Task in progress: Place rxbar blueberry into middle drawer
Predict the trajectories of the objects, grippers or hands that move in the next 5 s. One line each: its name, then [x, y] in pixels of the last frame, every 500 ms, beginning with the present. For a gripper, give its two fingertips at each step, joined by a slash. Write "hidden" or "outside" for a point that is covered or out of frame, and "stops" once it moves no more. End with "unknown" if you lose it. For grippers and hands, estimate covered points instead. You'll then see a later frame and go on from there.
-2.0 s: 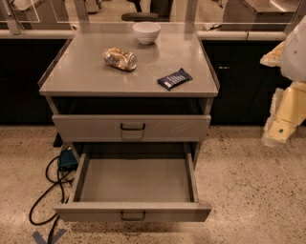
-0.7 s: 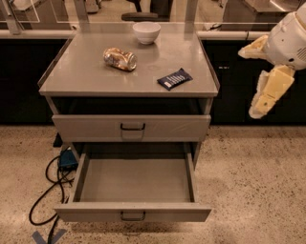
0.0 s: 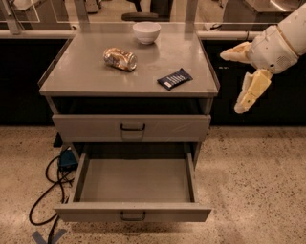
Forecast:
robot gripper with yellow fingers: [239, 111]/[221, 56] [222, 105]/[210, 58] [206, 88]/[203, 50] [201, 88]/[200, 50] [191, 83]/[195, 46] [180, 77]/[188, 43] [174, 75]/[180, 43] [169, 82]/[176, 50] [174, 86]/[180, 54] [173, 87]/[179, 55] [169, 85]/[176, 58]

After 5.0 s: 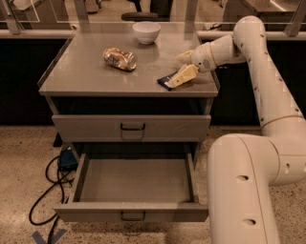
dark blue snack bar: [175, 79] [176, 76] [177, 75] [180, 73] stops
robot gripper with yellow fingers: [169, 85]/[176, 58] [166, 79]/[171, 64] [167, 77]/[170, 66] [170, 66]/[170, 61] [174, 48]/[174, 44] [171, 49]/[170, 45] [171, 49]/[170, 45] [170, 55]/[176, 38] [175, 58]/[184, 29] [177, 62]/[187, 33] [177, 69]/[193, 40]

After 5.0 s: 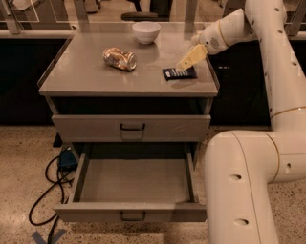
dark blue snack bar: [180, 73] [180, 73] [180, 73] [180, 73] [181, 72] [183, 69] [184, 65] [186, 51] [188, 47] [194, 46] [202, 39]
robot gripper with yellow fingers: [177, 69]/[193, 40] [175, 77]/[189, 52] [172, 82]/[186, 59] [172, 81]/[184, 60] [173, 77]/[180, 64] [174, 72]/[178, 66] [175, 67]/[179, 62] [178, 53]/[181, 47] [179, 49]/[182, 42] [185, 48]/[188, 41] [192, 41]/[195, 35]

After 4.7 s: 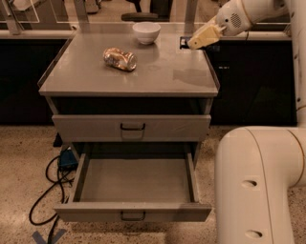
dark blue snack bar: [199, 44] [204, 37] [203, 36] [200, 40] [197, 50] [197, 47] [201, 44] [205, 47] [199, 57] [185, 67] [157, 79]
robot gripper with yellow fingers: [190, 46]/[193, 40] [193, 39]/[196, 33] [191, 38]/[194, 32] [188, 41]/[191, 36] [185, 50]/[187, 44] [185, 46]/[187, 41] [187, 41]/[191, 36] [188, 41]/[191, 36] [182, 51]/[185, 45] [168, 62]/[171, 55] [138, 75]/[142, 66]

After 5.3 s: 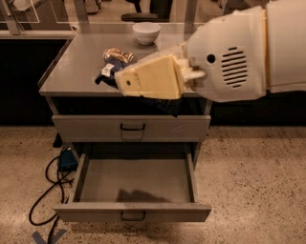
dark blue snack bar: [139, 87] [142, 92] [157, 107] [167, 101] [169, 101] [175, 107] [185, 113] [184, 121] [180, 145] [174, 162] [170, 167]
robot gripper with yellow fingers: [119, 83]/[123, 73] [122, 89]/[130, 76] [139, 107]/[156, 88] [150, 102]/[167, 82] [152, 102]/[169, 82] [161, 107]/[175, 91] [172, 113]/[184, 99] [172, 121]/[184, 108] [169, 145]/[180, 133] [164, 162]/[175, 150] [161, 166]/[171, 155]

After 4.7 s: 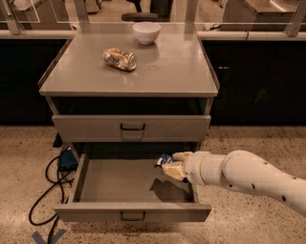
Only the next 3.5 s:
dark blue snack bar: [173, 168] [169, 166] [166, 164] [159, 170] [157, 172] [155, 174] stops
robot gripper with yellow fingers: [163, 167]/[173, 156] [160, 166]/[170, 155] [158, 164]/[166, 153] [151, 169]/[159, 161] [150, 172]/[157, 163] [148, 175]/[154, 167] stops

